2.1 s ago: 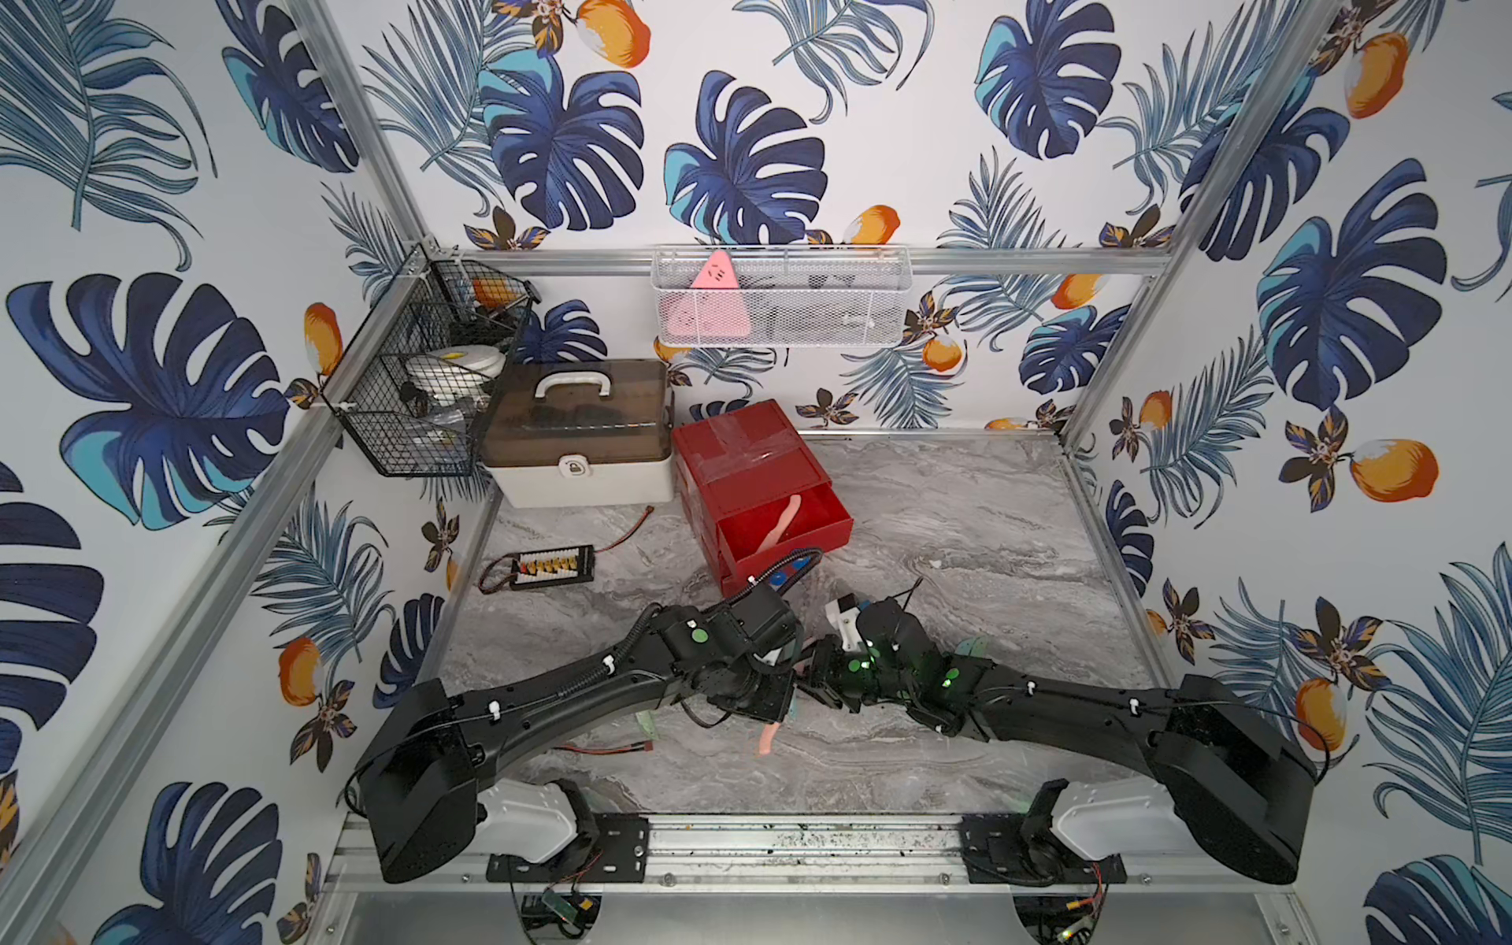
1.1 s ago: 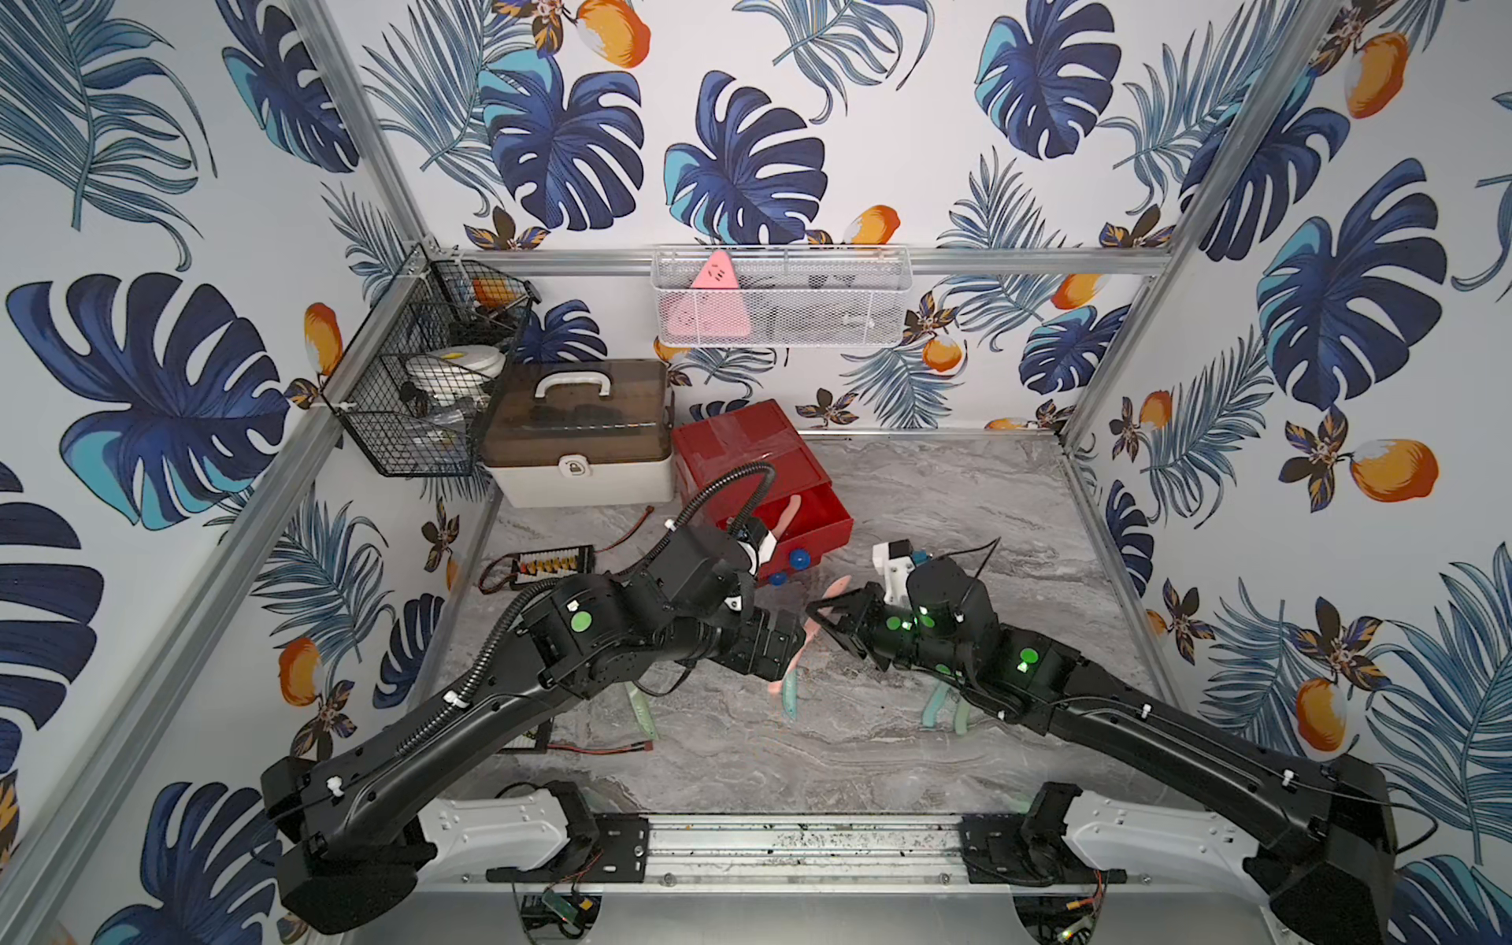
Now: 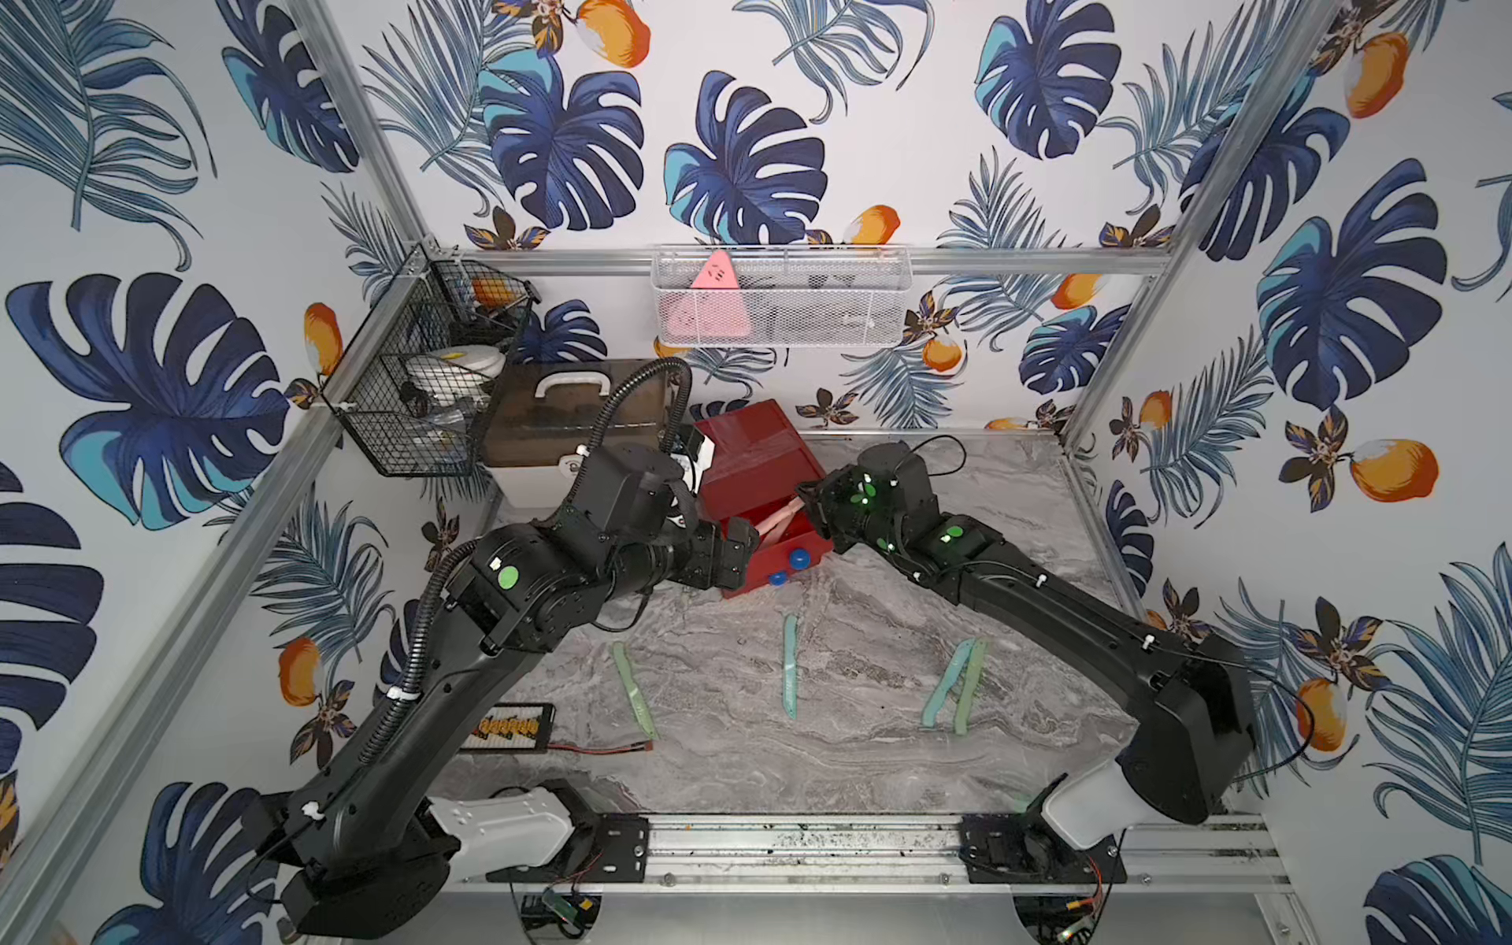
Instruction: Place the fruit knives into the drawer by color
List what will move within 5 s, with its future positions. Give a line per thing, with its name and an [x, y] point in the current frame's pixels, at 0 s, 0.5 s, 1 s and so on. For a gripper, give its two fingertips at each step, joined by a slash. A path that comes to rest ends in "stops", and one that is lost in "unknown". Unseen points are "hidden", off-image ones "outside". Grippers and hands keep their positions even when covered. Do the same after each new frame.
robot's left gripper: [685, 519]/[758, 537] [694, 512]/[764, 529] [723, 484]/[790, 494] [746, 450]/[749, 450] stops
robot's right gripper: [795, 485]/[799, 497] [799, 462]/[806, 489] [830, 493]/[832, 500] [839, 541]/[840, 543] [811, 526]/[812, 528] [793, 519]/[794, 520] [780, 545]/[782, 578] [772, 539]/[770, 556] [781, 530]/[778, 551] [784, 544]/[783, 557] [805, 583]/[804, 596]

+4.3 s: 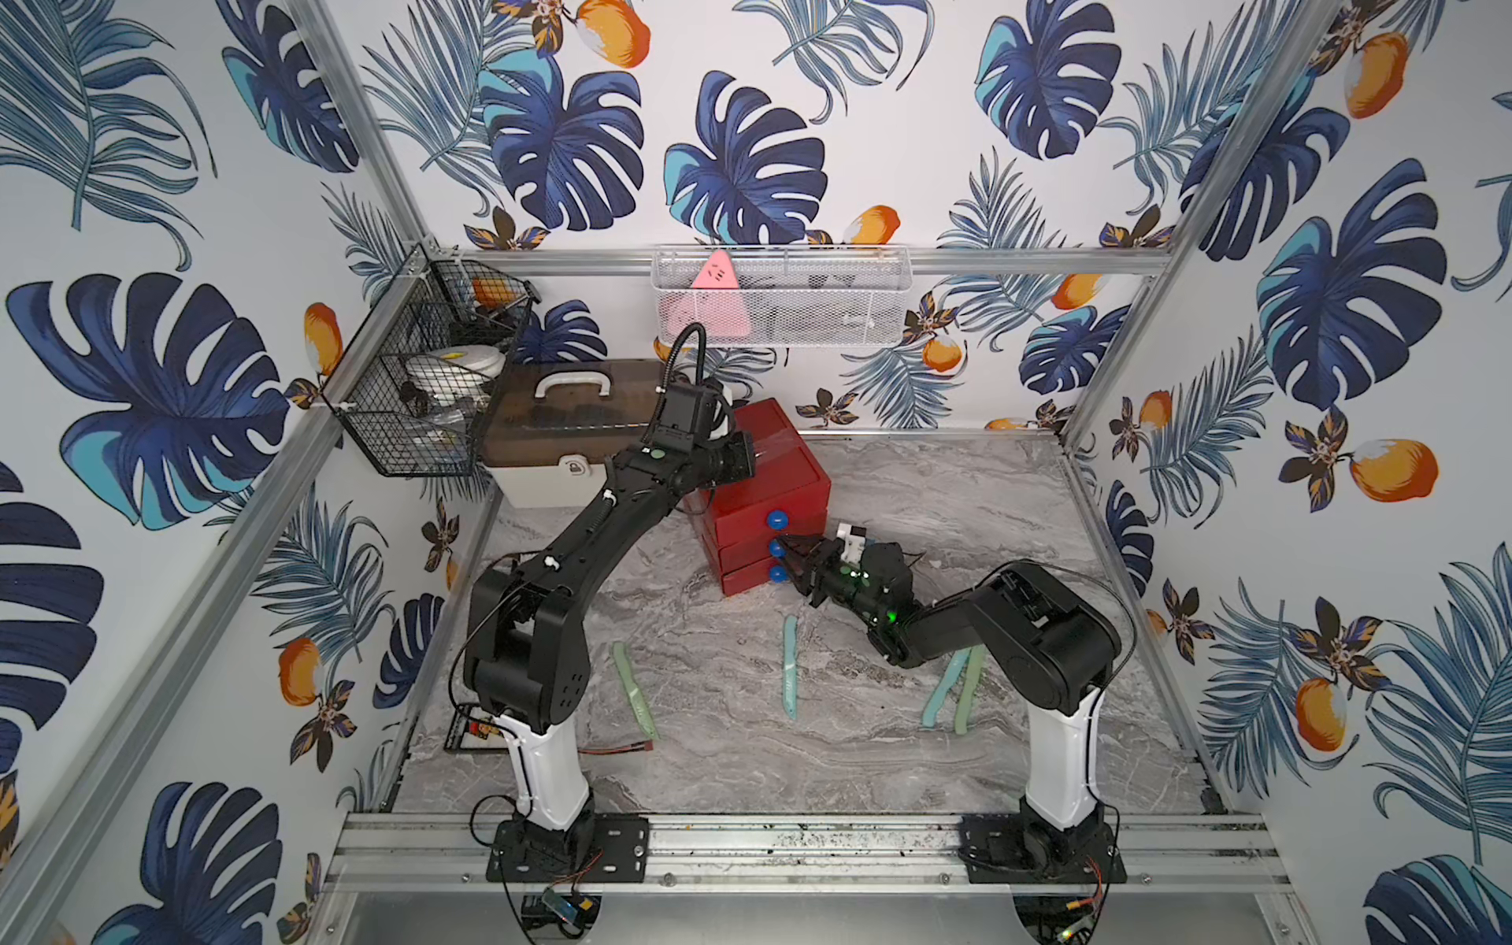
light blue fruit knife: [945, 683] [945, 683] [945, 683] [945, 683] [945, 683] [945, 683] [944, 683] [941, 683] [939, 681] [934, 671] [922, 654]
red middle drawer with blue knob: [768, 539] [773, 550] [779, 560] stops
robot's left gripper: [751, 462]/[753, 461] [752, 459]/[754, 459] [753, 459]/[755, 458] [729, 456]/[772, 449] [774, 486]/[836, 494] [798, 638]/[856, 668] [805, 684]/[862, 721] [801, 681]/[858, 718] [797, 684]/[854, 720] [799, 684]/[856, 720] [771, 615]/[830, 637]
robot's right gripper: [780, 538]/[779, 551] [795, 569]/[794, 582] [811, 581]/[809, 613] [873, 541]/[874, 583] [915, 598]/[967, 638] [932, 666]/[968, 692] [931, 678]/[962, 700] [926, 679]/[948, 694] [939, 691]/[943, 693] [932, 668]/[939, 673] [923, 656]/[931, 662]

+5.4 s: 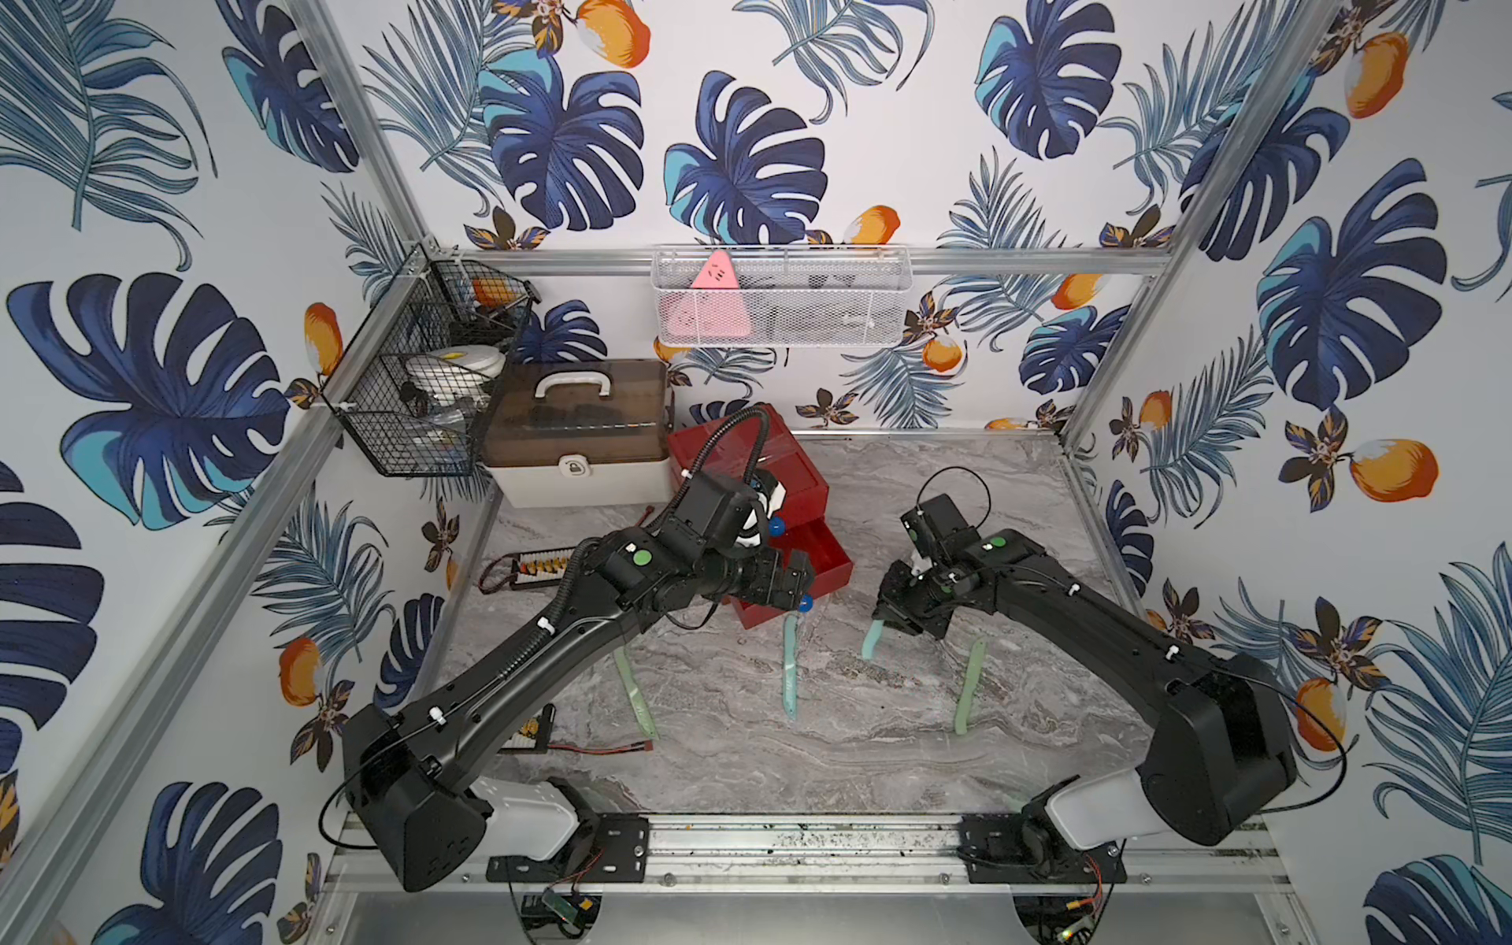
light blue fruit knife: [879, 621] hidden hidden hidden hidden [791, 571] stops
light blue fruit knife: [789, 666] [789, 666] [789, 666] [789, 666] [789, 666] [789, 666] [789, 666] [791, 663] [791, 661] [795, 663] [814, 685]
robot's left gripper: [754, 558]/[814, 577] [746, 545]/[806, 561] [738, 557]/[798, 573] [730, 621]/[788, 640] [740, 677]/[799, 684] [755, 673]/[801, 672] [763, 648]/[810, 648] [769, 670]/[808, 676] [767, 694]/[799, 697] [773, 698]/[801, 700] [800, 695]/[812, 698]
robot's right gripper: [874, 616]/[882, 621] [810, 566]/[816, 573] [783, 544]/[796, 563] [797, 528]/[814, 551] [842, 592]/[886, 625] [859, 605]/[905, 636] [859, 608]/[908, 635] [861, 616]/[911, 643] [876, 628]/[927, 656] [881, 627]/[931, 656] [889, 632]/[940, 662]

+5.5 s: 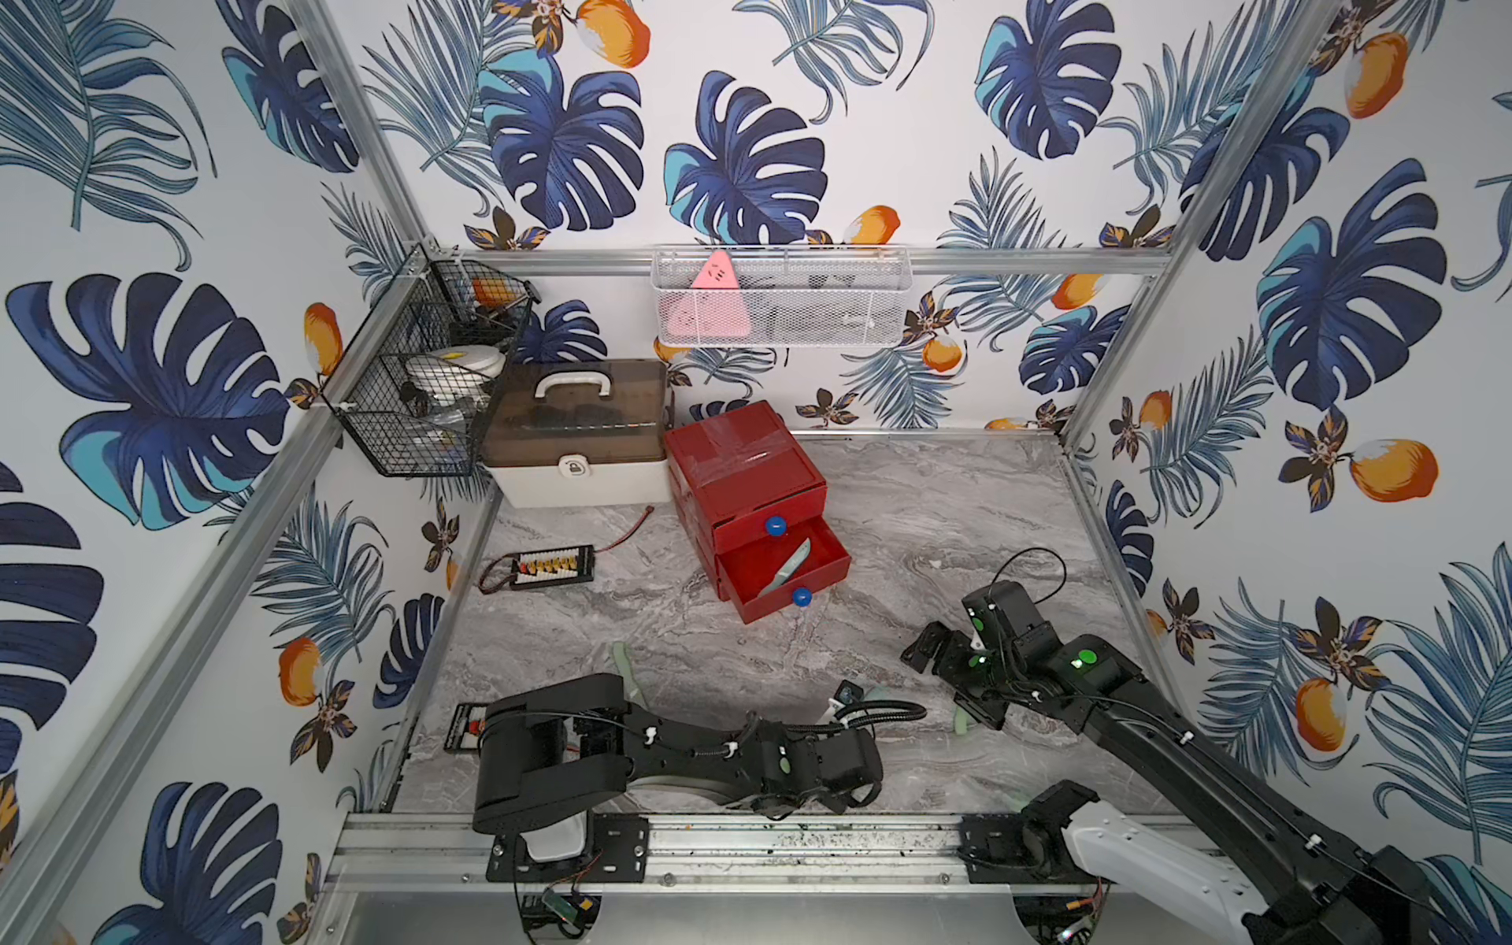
light blue fruit knife: [841, 716] [865, 718] [881, 712] [890, 694] [858, 642] [802, 574] [785, 552] [770, 558] [770, 556] [768, 551] hidden
red middle drawer with blue knob: [782, 567] [782, 567] [782, 567] [782, 567] [782, 567] [782, 567] [781, 566] [775, 562] [774, 561] [773, 556] [761, 540]
robot's left gripper: [834, 759]/[845, 766] [846, 763]/[858, 772] [871, 748]/[883, 757] [863, 724]/[906, 759] [820, 633]/[887, 673] [715, 525]/[786, 540] [707, 536]/[775, 549] [704, 521]/[771, 531] [747, 434]/[768, 433] [738, 440]/[740, 439] [738, 441]/[740, 441]
robot's right gripper: [903, 657]/[953, 697] [881, 676]/[921, 718] [877, 688]/[907, 723] [885, 681]/[890, 687] [870, 639]/[874, 645] [813, 539]/[817, 545] [788, 522]/[792, 528] [783, 498]/[797, 525] [835, 574]/[837, 577] [823, 577]/[824, 578] [790, 537]/[790, 538]

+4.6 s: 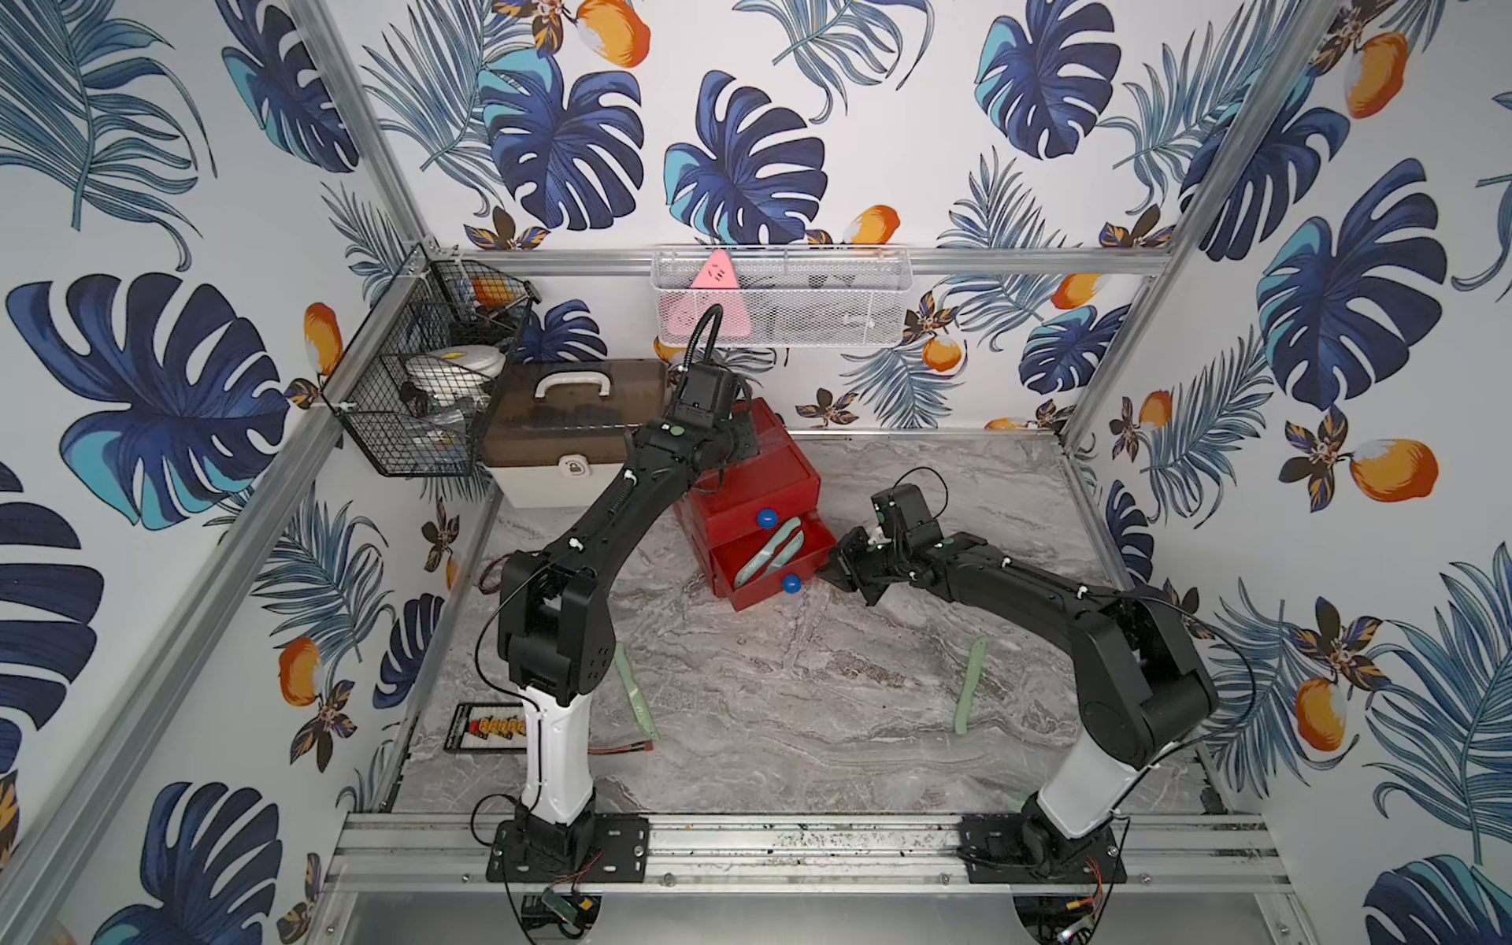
red middle drawer with blue knob: [772, 555] [758, 536] stops
robot's left gripper: [738, 441]/[740, 440] [737, 441]/[739, 441] [733, 442]/[735, 441] [733, 442]/[734, 442] [730, 441]/[733, 441] [730, 441]/[732, 441] [728, 439]/[730, 438] [727, 438]/[730, 438] [705, 442]/[742, 431] [773, 461]/[835, 462] [830, 657]/[890, 686]
robot's right gripper: [817, 571]/[818, 572] [786, 537]/[786, 539] [774, 561]/[785, 597] [765, 553]/[769, 579] [758, 554]/[763, 578] [758, 558]/[761, 573] [768, 578]/[770, 591] [780, 606]/[783, 621] [799, 569]/[812, 610] [902, 578]/[952, 613] [940, 647]/[991, 671]

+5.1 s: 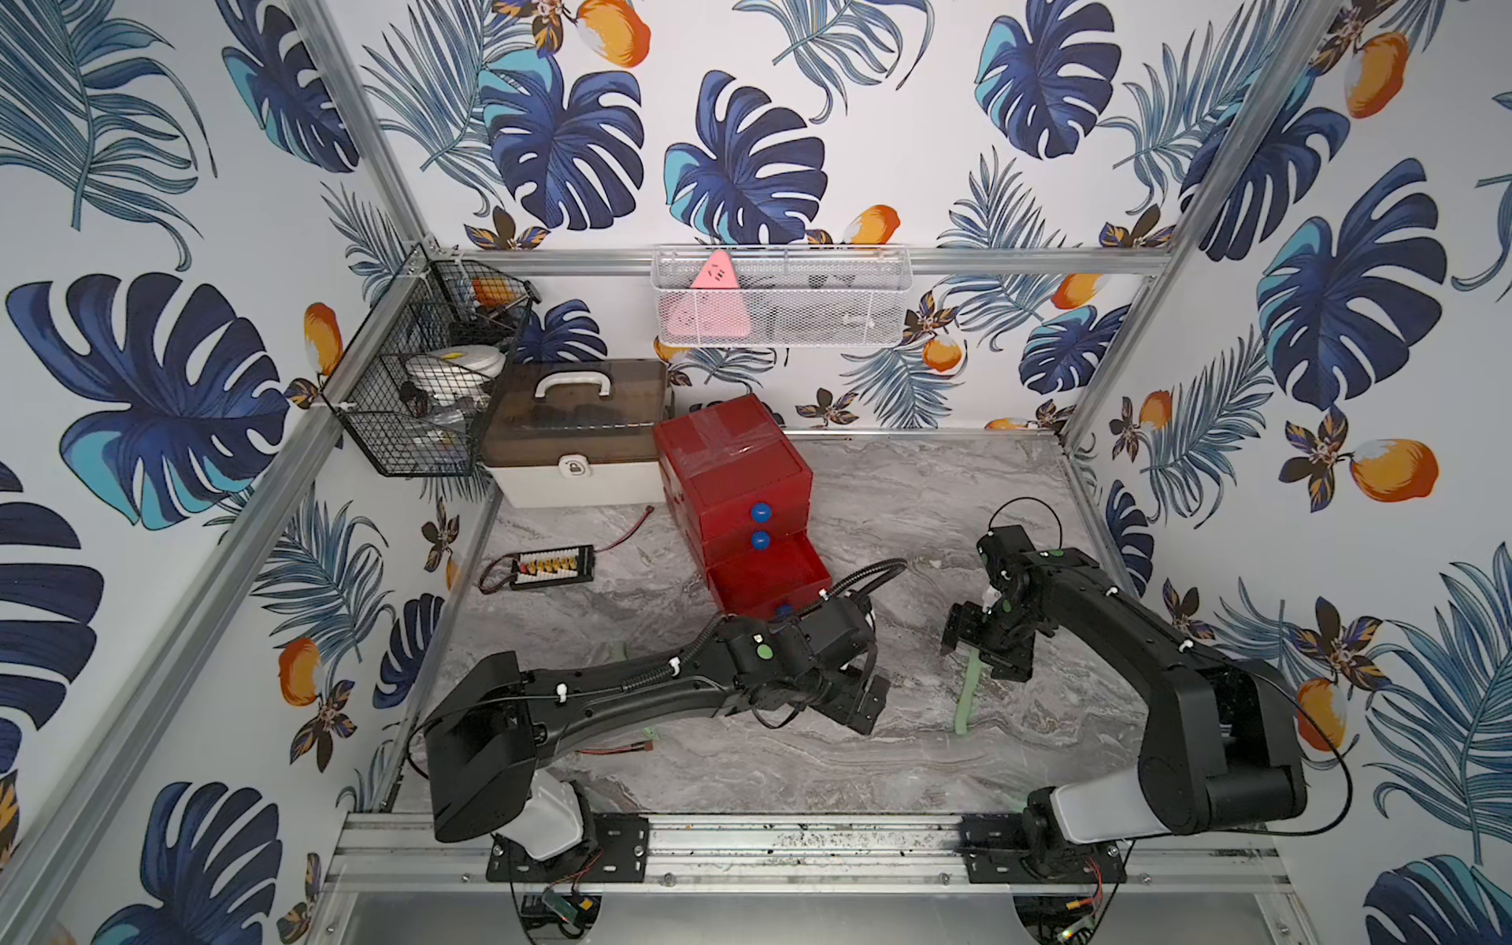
green fruit knife: [969, 687] [969, 688] [978, 692] [972, 685] [939, 656] [868, 625] [801, 591] [768, 580] stops
robot's left gripper: [824, 673]/[883, 704] [815, 681]/[874, 710] [802, 686]/[861, 714] [799, 687]/[858, 715] [788, 650]/[848, 672] [728, 599]/[789, 608] [700, 579]/[762, 584] [688, 588]/[749, 592] [641, 615]/[707, 609] [609, 677]/[665, 659] [613, 688]/[644, 672]
robot's right gripper: [942, 653]/[990, 675] [950, 693]/[986, 716] [966, 707]/[980, 715] [960, 694]/[968, 699] [928, 658]/[937, 664] [863, 632]/[871, 637] [795, 586]/[802, 593] [758, 556]/[778, 581] [760, 557]/[784, 584] [736, 635]/[774, 655] [719, 654]/[757, 668]

